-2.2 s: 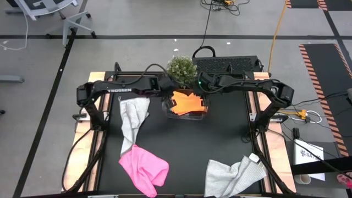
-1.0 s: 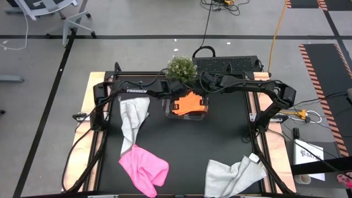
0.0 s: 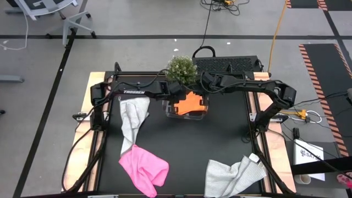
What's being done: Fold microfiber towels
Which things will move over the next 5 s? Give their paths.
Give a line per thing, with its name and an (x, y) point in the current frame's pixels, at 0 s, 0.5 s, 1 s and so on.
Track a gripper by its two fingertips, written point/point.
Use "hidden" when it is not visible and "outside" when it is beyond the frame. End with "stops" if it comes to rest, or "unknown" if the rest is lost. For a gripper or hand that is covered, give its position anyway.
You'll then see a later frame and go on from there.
robot's left gripper: (179, 97)/(179, 98) (175, 98)/(175, 102) (177, 90)/(177, 99) (183, 94)/(182, 102) (183, 91)/(183, 98) (183, 100)/(183, 107) (181, 89)/(183, 97) (183, 89)/(184, 97) (184, 97)/(185, 105) (184, 104)/(186, 112) (182, 104)/(184, 111)

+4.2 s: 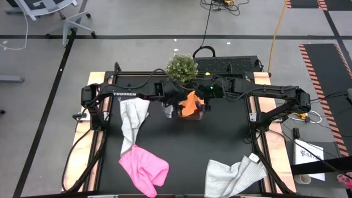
orange microfiber towel: (190, 103) (190, 102) (191, 101) (190, 100) (188, 96) (187, 92) (186, 96) (186, 96) (185, 101) stops
robot's left gripper: (184, 100)/(185, 108) (183, 108)/(184, 115) (182, 102)/(185, 109) (183, 105)/(183, 105) (174, 89)/(174, 89) (173, 86)/(173, 86) (173, 94)/(173, 94) (173, 90)/(173, 90) (170, 102)/(170, 102) (180, 96)/(180, 96) (180, 90)/(180, 90)
robot's right gripper: (194, 93)/(194, 93) (194, 93)/(194, 93) (195, 92)/(195, 92) (195, 92)/(195, 92) (196, 89)/(196, 89) (197, 82)/(197, 82) (199, 85)/(199, 85) (201, 81)/(201, 81) (206, 90)/(206, 90) (204, 86)/(204, 86) (199, 103)/(199, 102)

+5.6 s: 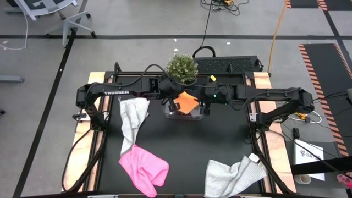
robot's left gripper: (179, 92)/(180, 92) (179, 92)/(179, 92) (178, 92)/(178, 92) (177, 90)/(177, 90) (175, 108)/(175, 108) (175, 103)/(175, 104) (174, 103)/(174, 103) (175, 104)/(175, 104) (176, 102)/(176, 103) (173, 93)/(174, 96) (174, 93)/(176, 97)
robot's right gripper: (194, 99)/(195, 92) (191, 104)/(192, 98) (197, 89)/(197, 89) (199, 85)/(199, 85) (198, 99)/(198, 99) (195, 99)/(195, 99) (195, 101)/(195, 101) (196, 106)/(196, 106) (198, 101)/(198, 101) (200, 96)/(201, 93) (197, 96)/(197, 93)

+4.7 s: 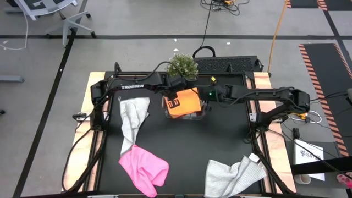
orange microfiber towel: (183, 102) (183, 103) (183, 103) (183, 103) (183, 104) (184, 106) (184, 108) (185, 109) (184, 111) (184, 114) (184, 114)
clear plastic container: (185, 104) (185, 104) (185, 104) (185, 104) (185, 104) (185, 106) (187, 109) (187, 110) (187, 111) stops
robot's left gripper: (173, 92)/(174, 96) (174, 91)/(176, 95) (150, 85)/(153, 89) (148, 87)/(151, 90) (150, 86)/(153, 90) (150, 86)/(153, 90) (150, 86)/(153, 90) (150, 88)/(154, 91) stops
robot's right gripper: (200, 95)/(201, 91) (195, 100)/(195, 99) (189, 98)/(189, 97) (192, 104)/(192, 104) (188, 104)/(188, 104) (191, 110)/(191, 110) (188, 109)/(188, 109) (189, 108)/(189, 108) (188, 116)/(188, 116) (187, 111)/(187, 111) (189, 110)/(189, 110)

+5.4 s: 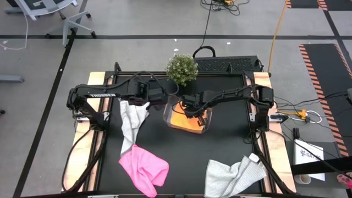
orange microfiber towel: (188, 117) (188, 116) (188, 115) (187, 113) (186, 110) (185, 108) stops
clear plastic container: (188, 115) (188, 115) (188, 115) (187, 113) (186, 109) (185, 106) stops
robot's left gripper: (153, 88)/(156, 91) (153, 91)/(156, 94) (146, 106)/(148, 110) (158, 107)/(160, 111) (160, 106)/(162, 110) (160, 101)/(162, 104) (156, 110)/(158, 114) (161, 109)/(163, 113) stops
robot's right gripper: (194, 114)/(194, 114) (199, 102)/(199, 102) (213, 116)/(213, 116) (207, 116)/(207, 116) (207, 106)/(207, 106) (207, 102)/(207, 102) (211, 101)/(211, 101) (219, 127)/(219, 127) (231, 148)/(231, 147) (244, 155)/(246, 149) (249, 158)/(250, 152)

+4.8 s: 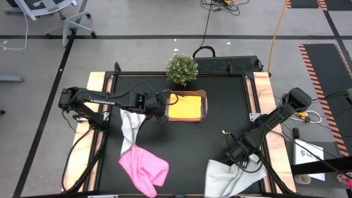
white waffle-weave towel: (232, 177) (232, 177) (232, 176) (227, 174) (214, 167) (208, 160) (205, 155) stops
robot's left gripper: (162, 108)/(165, 112) (162, 109)/(165, 112) (163, 109)/(165, 112) (163, 109)/(165, 112) (166, 109)/(168, 112) (171, 113)/(173, 116) (175, 128)/(177, 131) (180, 139)/(181, 142) (183, 137)/(184, 141) (188, 132)/(189, 136) (192, 132)/(193, 136)
robot's right gripper: (246, 159)/(248, 153) (246, 159)/(248, 153) (244, 158)/(246, 153) (238, 154)/(238, 154) (217, 140)/(217, 140) (212, 121)/(212, 121) (211, 113)/(211, 113) (209, 115)/(209, 115) (209, 117)/(209, 117) (208, 119)/(208, 119) (209, 121)/(209, 121)

